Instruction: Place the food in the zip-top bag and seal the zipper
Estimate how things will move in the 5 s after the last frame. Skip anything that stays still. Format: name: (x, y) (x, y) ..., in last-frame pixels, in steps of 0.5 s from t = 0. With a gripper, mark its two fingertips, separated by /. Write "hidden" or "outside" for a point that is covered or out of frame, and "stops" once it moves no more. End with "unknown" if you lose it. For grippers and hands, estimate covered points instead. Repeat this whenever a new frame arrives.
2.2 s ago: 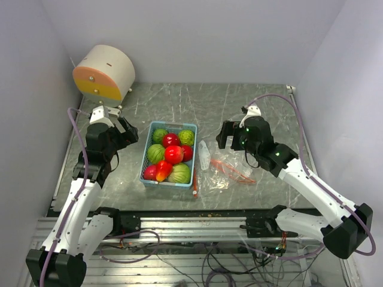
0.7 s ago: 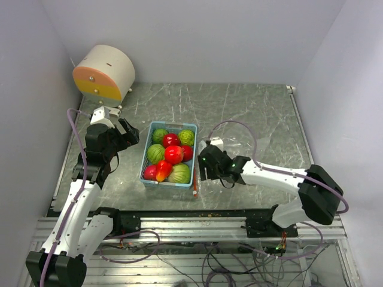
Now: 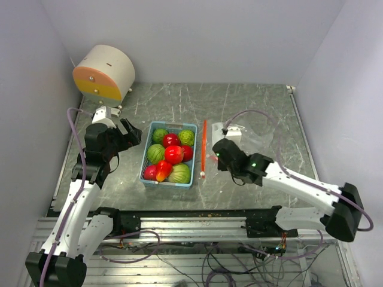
clear zip-top bag with orange zipper: (225, 150) (225, 135) (216, 128) (212, 127) (212, 127) (212, 127) (212, 128) (213, 130) (214, 133) (215, 136) (216, 138)
robot's left gripper: (122, 137)/(140, 131) (152, 128)/(160, 128) (174, 124)/(176, 128) (183, 126)/(188, 130) (186, 127)/(190, 129) (186, 126)/(191, 129) (187, 125)/(191, 127) (187, 125)/(192, 126) (185, 127)/(191, 128) (188, 128)/(193, 129) (190, 130)/(194, 131)
robot's right gripper: (220, 159)/(221, 158) (222, 141)/(223, 141) (208, 142)/(208, 141) (203, 141)/(204, 141) (203, 141)/(204, 141) (204, 142)/(204, 142) (203, 143)/(204, 143) (202, 144)/(203, 144) (204, 144)/(205, 143) (205, 151)/(206, 150) (203, 150)/(203, 150)

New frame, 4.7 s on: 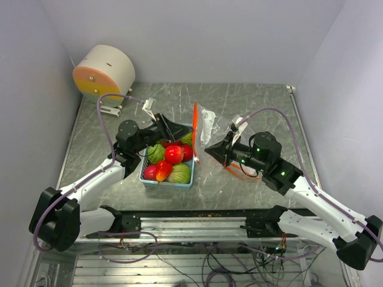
clear zip-top bag with orange zipper: (215, 138) (216, 138) (217, 147) (213, 157) (212, 161) (211, 162) (213, 162) (214, 162) (213, 160) (206, 157) (200, 156)
robot's left gripper: (189, 129)/(193, 130) (192, 131)/(196, 132) (199, 137)/(199, 137) (192, 146)/(192, 146) (180, 150)/(182, 150) (171, 148)/(174, 149) (170, 148)/(173, 149) (170, 149)/(173, 149) (174, 149)/(179, 150) (183, 144)/(189, 145) (182, 147)/(187, 147)
robot's right gripper: (205, 149)/(205, 149) (203, 150)/(203, 150) (204, 149)/(204, 148) (212, 156)/(215, 155) (200, 156)/(213, 150) (191, 152)/(204, 150) (190, 154)/(202, 153) (195, 153)/(196, 153) (194, 154)/(194, 154) (189, 153)/(189, 153) (189, 152)/(189, 152)

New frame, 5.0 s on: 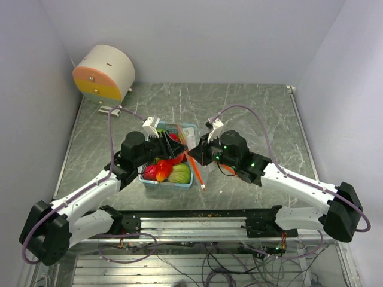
clear zip-top bag with orange zipper: (199, 155) (197, 157) (198, 155) (197, 156) (196, 155) (194, 153) (192, 151) (191, 150) (191, 146) (193, 143) (192, 142)
robot's left gripper: (182, 147)/(187, 147) (185, 148)/(185, 148) (181, 148)/(188, 148) (183, 146)/(190, 145) (187, 145)/(187, 145) (181, 138)/(181, 138) (183, 136)/(183, 136) (184, 136)/(184, 136) (183, 135)/(183, 135) (182, 136)/(190, 136) (189, 146)/(195, 146)
robot's right gripper: (189, 152)/(189, 152) (189, 152)/(189, 152) (192, 151)/(193, 150) (190, 153)/(191, 152) (196, 148)/(197, 148) (215, 132)/(217, 132) (186, 136)/(200, 130) (188, 148)/(201, 143) (201, 142)/(202, 142) (197, 139)/(198, 139) (198, 137)/(199, 137)

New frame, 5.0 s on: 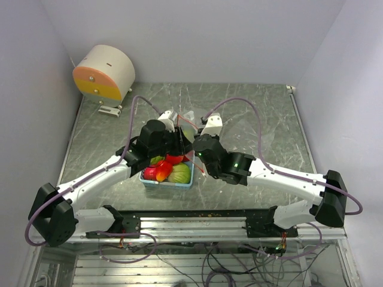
clear zip-top bag with orange zipper: (192, 142) (193, 135) (161, 131) (146, 141) (143, 150) (135, 148) (132, 145) (131, 146) (141, 144) (154, 140) (156, 141)
robot's left gripper: (189, 147)/(195, 147) (175, 142)/(175, 142) (148, 124)/(148, 124) (133, 136)/(133, 136) (129, 143)/(129, 143) (122, 144)/(122, 144) (119, 145)/(119, 145) (118, 146)/(118, 146) (126, 144)/(126, 144) (142, 141)/(142, 141) (152, 140)/(152, 140)
robot's right gripper: (198, 137)/(199, 137) (217, 134)/(218, 134) (185, 136)/(186, 136) (153, 139)/(174, 130) (166, 145)/(187, 135) (163, 167)/(182, 160) (153, 171)/(172, 167) (159, 167)/(171, 166) (161, 163)/(171, 158) (155, 172)/(161, 162) (153, 176)/(159, 166)

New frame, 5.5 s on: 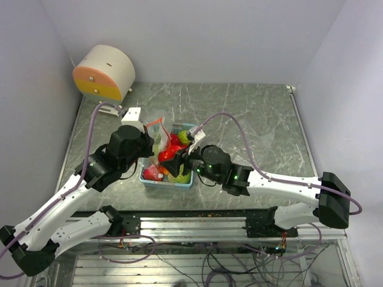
clear zip-top bag with orange zipper: (157, 143) (157, 146) (157, 149) (158, 147) (160, 143) (161, 141) (160, 147) (157, 153) (155, 154) (164, 157) (164, 156)
red-orange pepper: (166, 161) (171, 151) (175, 141) (187, 151) (174, 161) (164, 167) (170, 153) (175, 141) (184, 149) (178, 161) (173, 162)
robot's left gripper: (152, 140)/(152, 140) (154, 141)/(154, 141) (156, 146)/(156, 146) (153, 149)/(153, 149) (156, 146)/(156, 146) (160, 145)/(160, 145) (162, 147)/(162, 147) (167, 151)/(167, 151) (155, 151)/(155, 151) (171, 156)/(171, 156) (168, 157)/(168, 157)
robot's right gripper: (162, 161)/(172, 154) (158, 142)/(170, 137) (167, 136)/(181, 133) (178, 149)/(189, 142) (162, 170)/(166, 157) (159, 173)/(163, 160) (167, 152)/(177, 145) (165, 141)/(177, 136) (183, 146)/(195, 141) (174, 165)/(181, 155) (170, 163)/(178, 155)

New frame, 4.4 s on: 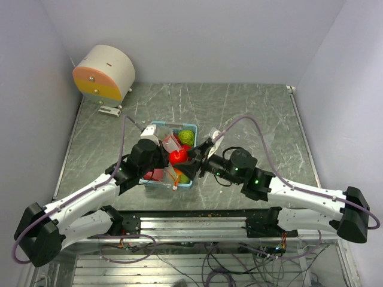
clear zip-top bag with orange zipper: (164, 157) (163, 157) (165, 151) (168, 148) (170, 146) (168, 146) (166, 147) (159, 134) (145, 131) (141, 150) (138, 151)
red-orange pepper: (178, 161) (173, 164) (174, 150) (178, 150) (177, 148) (175, 148) (173, 150) (167, 145) (147, 147) (142, 165) (137, 166)
light blue basket: (169, 155) (169, 155) (169, 150) (169, 145) stops
robot's left gripper: (171, 155)/(171, 155) (168, 156)/(168, 156) (168, 160)/(168, 160) (168, 158)/(168, 158) (169, 150)/(169, 150) (166, 148)/(166, 148) (164, 148)/(164, 148) (155, 146)/(155, 146) (124, 139)/(124, 139) (130, 153)/(130, 153) (124, 151)/(124, 151)
robot's right gripper: (175, 162)/(183, 152) (169, 165)/(177, 156) (169, 150)/(180, 145) (169, 152)/(188, 145) (181, 145)/(198, 137) (187, 145)/(193, 142) (183, 142)/(189, 139) (179, 128)/(180, 128) (170, 127)/(171, 127) (167, 146)/(181, 138) (166, 139)/(183, 131)

